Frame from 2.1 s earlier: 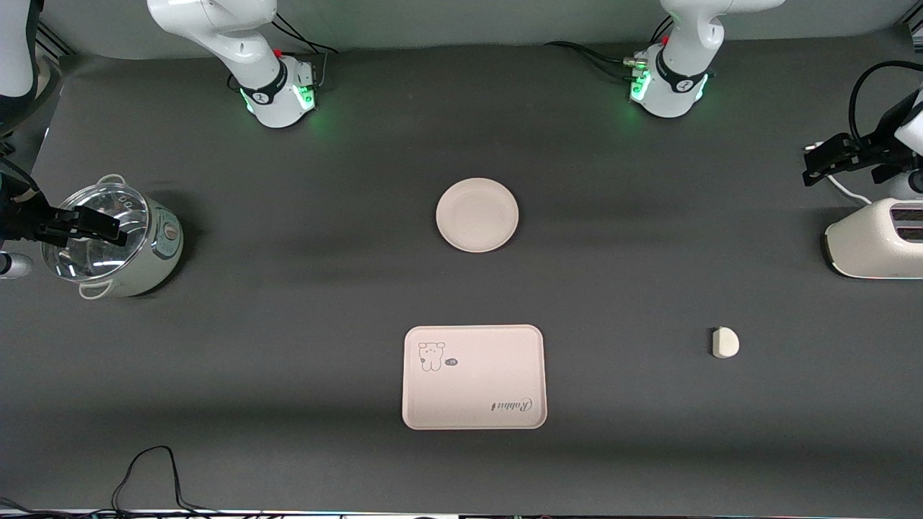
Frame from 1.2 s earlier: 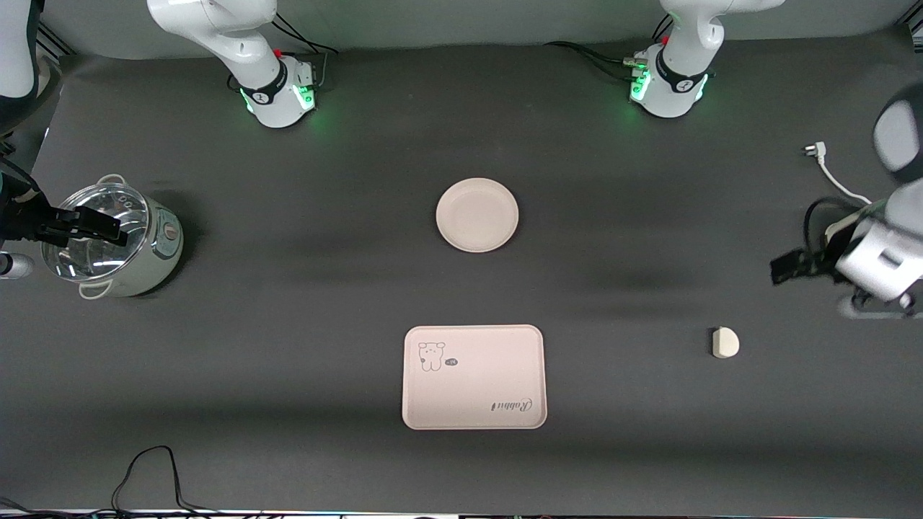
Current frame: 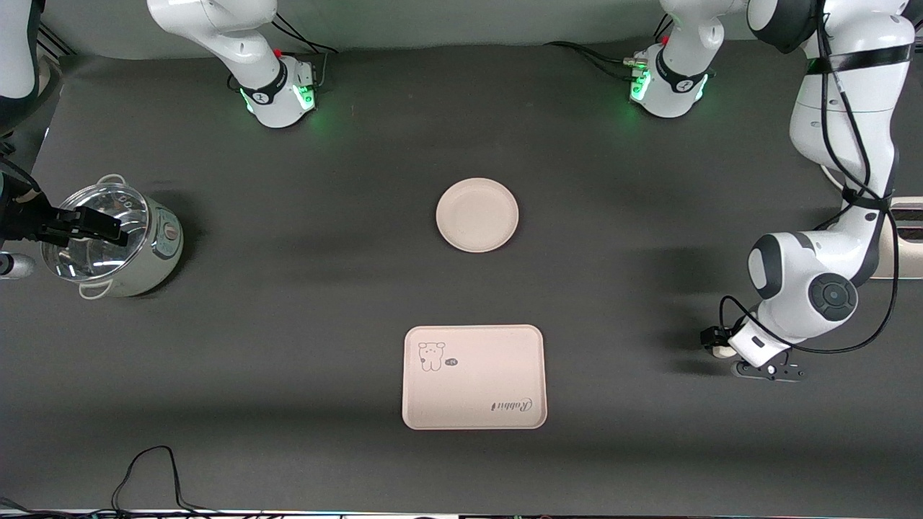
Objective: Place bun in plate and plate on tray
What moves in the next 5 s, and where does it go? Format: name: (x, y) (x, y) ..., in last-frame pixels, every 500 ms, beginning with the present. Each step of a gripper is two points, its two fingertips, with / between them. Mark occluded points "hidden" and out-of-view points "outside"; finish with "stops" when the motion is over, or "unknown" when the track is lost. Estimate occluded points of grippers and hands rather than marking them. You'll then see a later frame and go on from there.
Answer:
white bun: (725, 342) (728, 343) (748, 323) (714, 252) (613, 206) (502, 193) hidden hidden hidden (469, 216) (469, 216)
robot's left gripper: (708, 345)/(746, 349) (718, 347)/(735, 349) (738, 331)/(755, 332) (722, 250)/(742, 248) (599, 201)/(619, 197) (479, 204)/(498, 200) (460, 215)/(476, 212) (456, 219)/(484, 215) (452, 220)/(487, 215) (486, 238)/(527, 231) (640, 249)/(688, 237)
robot's right gripper: (69, 241)/(123, 241) (69, 241)/(123, 241) (70, 241)/(124, 241) (71, 241)/(124, 240) (71, 241)/(125, 240) (72, 241)/(125, 240) (72, 241)/(125, 240) (72, 241)/(125, 240) (72, 241)/(125, 240) (72, 241)/(126, 240) (125, 227)/(179, 225)

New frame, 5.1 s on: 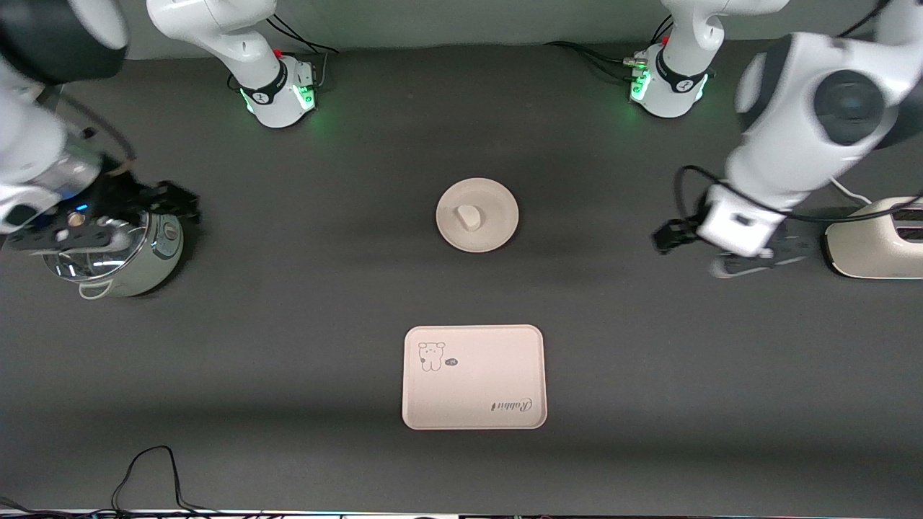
robot's left gripper: (663, 250)/(713, 237) (716, 239)/(769, 226) (814, 237)/(869, 225) (807, 226)/(865, 216) (806, 225)/(865, 217) (801, 226)/(862, 219) (807, 227)/(869, 221) (801, 228)/(865, 223) stops
robot's right gripper: (142, 220)/(196, 218) (276, 168)/(330, 164) (367, 124)/(419, 119) (396, 127)/(444, 121) (410, 172)/(451, 169) (422, 201)/(459, 199) (422, 218)/(457, 216) (423, 220)/(457, 218) (426, 220)/(454, 219) (431, 221)/(450, 220) (438, 221)/(444, 221)

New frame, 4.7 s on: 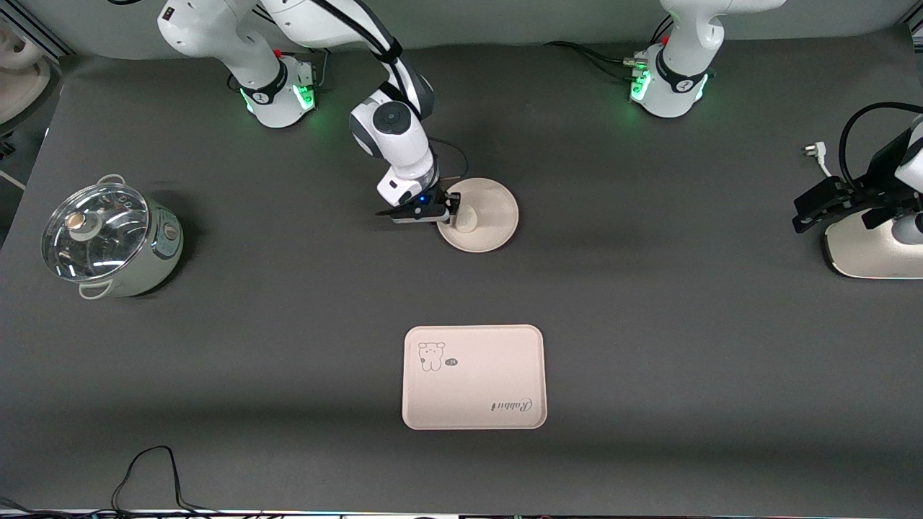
white bun: (466, 218) (469, 221) (475, 220) (476, 211) (466, 221) (473, 301) (469, 362) (466, 373) (463, 379) stops
round cream plate: (477, 215) (481, 218) (485, 218) (487, 208) (479, 218) (487, 298) (483, 359) (480, 371) (477, 379) stops
robot's right gripper: (434, 221)/(448, 221) (441, 221)/(443, 221) (445, 220)/(447, 220) (444, 201)/(446, 201) (432, 222)/(434, 221) (437, 299)/(439, 299) (433, 355)/(435, 356) (434, 364)/(436, 364) (433, 371)/(434, 371) (427, 373)/(443, 376) (412, 353)/(450, 357)

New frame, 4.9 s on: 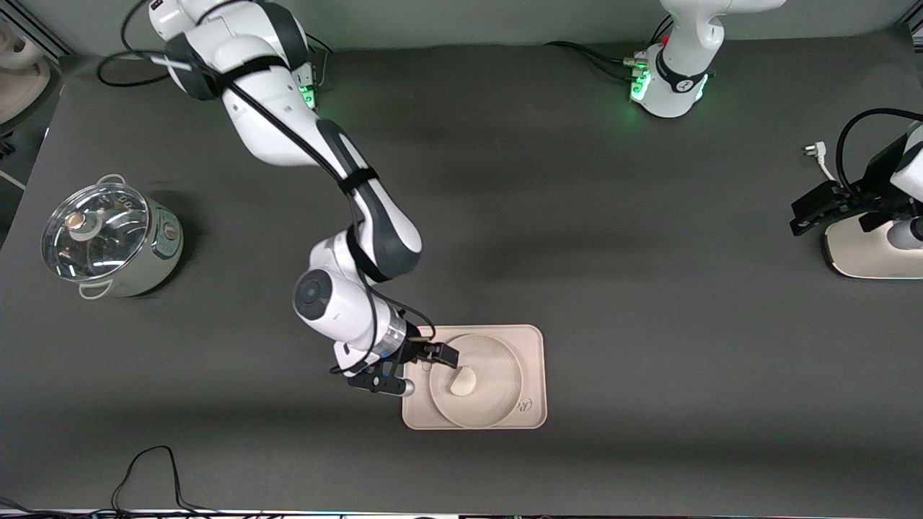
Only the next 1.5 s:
robot's right gripper: (417, 358)/(453, 363) (303, 307)/(350, 309) (124, 231)/(178, 226) (69, 227)/(125, 223)

